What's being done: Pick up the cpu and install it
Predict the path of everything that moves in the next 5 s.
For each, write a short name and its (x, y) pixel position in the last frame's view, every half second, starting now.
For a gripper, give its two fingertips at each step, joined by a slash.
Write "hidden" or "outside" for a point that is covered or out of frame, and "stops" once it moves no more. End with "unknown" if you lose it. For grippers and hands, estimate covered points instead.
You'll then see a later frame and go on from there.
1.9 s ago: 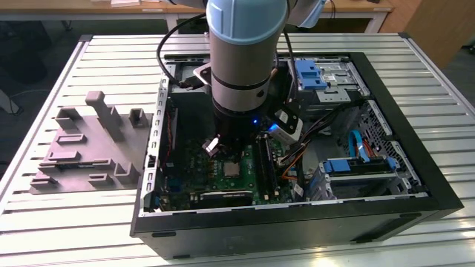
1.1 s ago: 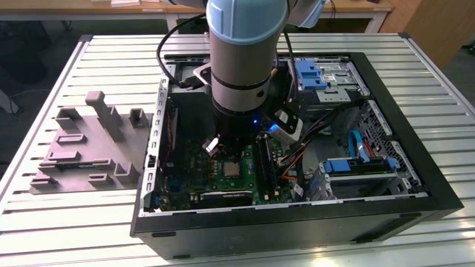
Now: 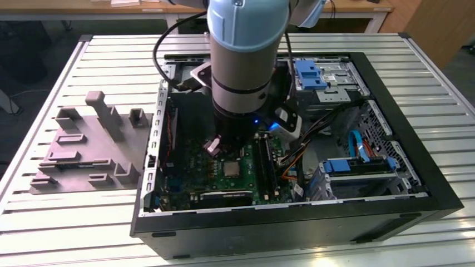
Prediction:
gripper: (236, 157)/(236, 157) (240, 157)/(240, 157) (245, 153)/(245, 153) (248, 149)/(248, 149) (251, 146)/(250, 147) (251, 142)/(251, 143) (251, 140)/(251, 140) stops

